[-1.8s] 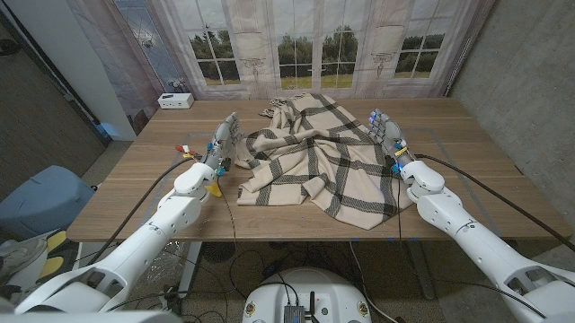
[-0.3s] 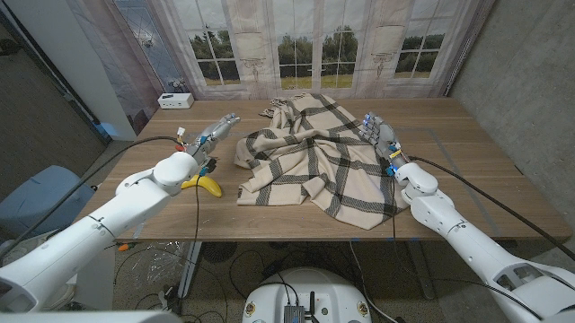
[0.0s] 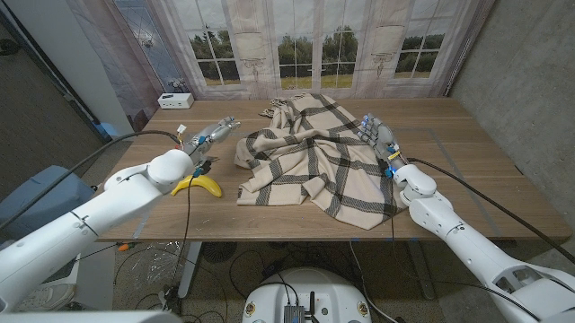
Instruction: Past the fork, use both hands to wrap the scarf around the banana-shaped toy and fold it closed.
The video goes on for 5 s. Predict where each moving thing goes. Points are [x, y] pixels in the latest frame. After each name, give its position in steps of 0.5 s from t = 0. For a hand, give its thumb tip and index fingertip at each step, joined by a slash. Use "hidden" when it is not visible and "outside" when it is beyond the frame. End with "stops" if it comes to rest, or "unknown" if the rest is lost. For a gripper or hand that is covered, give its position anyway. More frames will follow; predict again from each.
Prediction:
yellow toy banana: [199, 183] [199, 183] [199, 183] [199, 183] [199, 183] [199, 183] [199, 183] [200, 183] [201, 182] [204, 180] [209, 173]
left robot hand: [240, 123]/[234, 118] [238, 134]/[230, 126] [234, 144]/[226, 134] [227, 156]/[223, 145] [221, 168]/[219, 155] [214, 176]/[215, 164] [208, 182]/[212, 169] [205, 184]/[209, 170] [201, 185]/[206, 171] [201, 184]/[205, 171] [204, 178]/[208, 165]
right robot hand: [369, 124]/[367, 115] [367, 127]/[364, 116] [361, 130]/[360, 117] [356, 133]/[358, 117] [351, 135]/[355, 117] [348, 136]/[354, 118] [346, 136]/[354, 118] [344, 136]/[354, 118] stops

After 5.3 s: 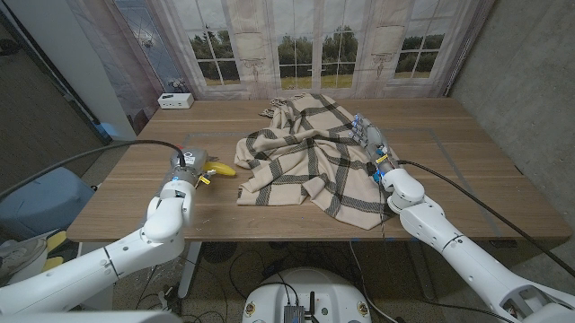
yellow toy banana: [211, 167] [222, 148] [235, 130] [252, 118] [270, 112] [288, 110] [304, 114] [317, 120] [323, 131] [327, 143] [330, 153]
left robot hand: [208, 171]/[211, 159] [217, 155]/[218, 140] [231, 141]/[232, 124] [246, 131]/[249, 113] [263, 123]/[268, 106] [280, 121]/[289, 105] [296, 123]/[306, 107] [310, 127]/[320, 112] [314, 131]/[324, 116] [316, 136]/[326, 119] [317, 141]/[326, 122]
right robot hand: [342, 133]/[357, 115] [346, 132]/[358, 115] [353, 132]/[359, 114] [355, 134]/[360, 115] [356, 137]/[361, 119] [357, 139]/[363, 121] [360, 137]/[366, 118] [363, 135]/[369, 115] stops

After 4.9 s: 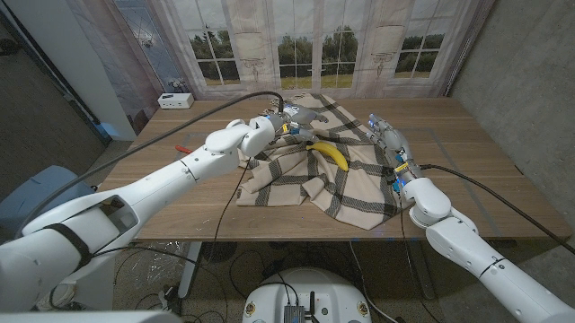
left robot hand: [317, 140]/[327, 121] [314, 145]/[323, 127] [312, 153]/[320, 135] [309, 163]/[317, 146] [306, 174]/[313, 157] [302, 185]/[308, 166] [295, 192]/[301, 172] [287, 199]/[295, 178] [280, 201]/[288, 180] [274, 201]/[282, 179] [271, 201]/[279, 179]
right robot hand: [367, 135]/[371, 116] [368, 139]/[370, 120] [370, 144]/[368, 125] [373, 151]/[368, 131] [372, 152]/[369, 138] [367, 152]/[369, 146] [360, 160]/[366, 154] [352, 167]/[362, 162] [355, 184]/[364, 172] [358, 197]/[367, 180] [360, 198]/[366, 177]

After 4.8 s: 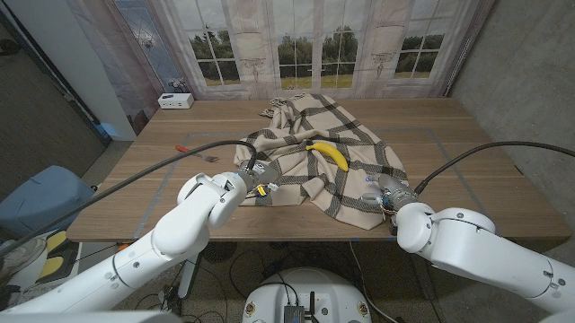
yellow toy banana: [330, 153] [330, 153] [329, 154] [329, 155] [329, 158] [330, 161] [334, 163] [336, 164] [341, 167] [346, 170] [350, 173]
left robot hand: [272, 201]/[280, 179] [269, 201]/[276, 180] [265, 198]/[272, 183] [261, 195]/[269, 184] [259, 188]/[265, 178] [257, 181]/[261, 173] [259, 176]/[263, 168] [264, 166]/[268, 161] [270, 161]/[273, 157] [275, 155]/[279, 152] [280, 150]/[285, 147]
right robot hand: [359, 199]/[367, 179] [360, 197]/[363, 175] [359, 210]/[359, 189] [358, 220]/[357, 201] [360, 219]/[356, 202] [361, 217]/[355, 204] [370, 215]/[372, 205] [378, 199]/[384, 188] [387, 189]/[391, 180] [396, 179]/[399, 171] [405, 170]/[406, 162]

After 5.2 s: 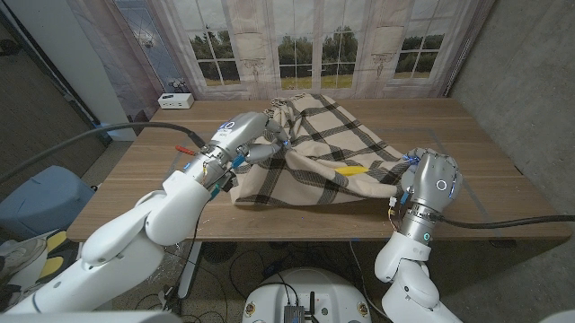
beige plaid scarf: [316, 157] [310, 152] [304, 149] [298, 147] [293, 144] [288, 142] [286, 138] [284, 136] [284, 138] [284, 139] [288, 141]
left robot hand: [283, 146]/[288, 144] [276, 132]/[281, 128] [260, 119]/[266, 115] [250, 108]/[255, 104] [243, 100]/[248, 95] [235, 94]/[240, 89] [230, 91]/[235, 85] [227, 89]/[233, 84] [225, 93]/[230, 87] [223, 98]/[228, 92] [222, 105]/[223, 95]
right robot hand: [405, 165]/[405, 158] [397, 148]/[396, 140] [384, 127]/[381, 119] [372, 111]/[369, 103] [361, 97]/[357, 89] [349, 85]/[346, 77] [341, 80]/[337, 71] [334, 76]/[330, 67] [323, 77]/[319, 69] [317, 83]/[313, 76] [318, 91]/[313, 84]

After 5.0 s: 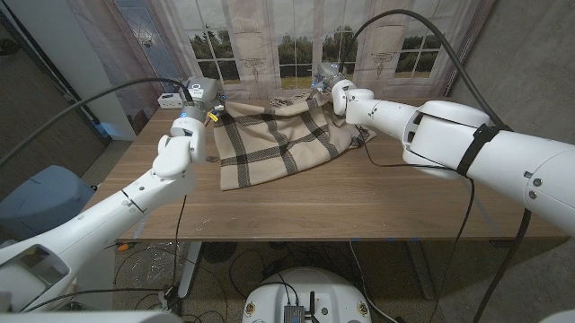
left robot hand: [222, 105]/[224, 95] [226, 109]/[217, 89] [232, 117]/[231, 96] [243, 127]/[244, 105] [258, 142]/[250, 119] [262, 157]/[251, 131] [264, 166]/[256, 138] [264, 173]/[258, 145] [263, 177]/[260, 152] [261, 181]/[263, 159] [260, 184]/[265, 164]
right robot hand: [317, 91]/[313, 84] [326, 89]/[320, 76] [337, 95]/[334, 82] [344, 99]/[342, 85] [342, 103]/[342, 92] [344, 113]/[346, 103] [343, 121]/[346, 112] [342, 127]/[346, 119] stops

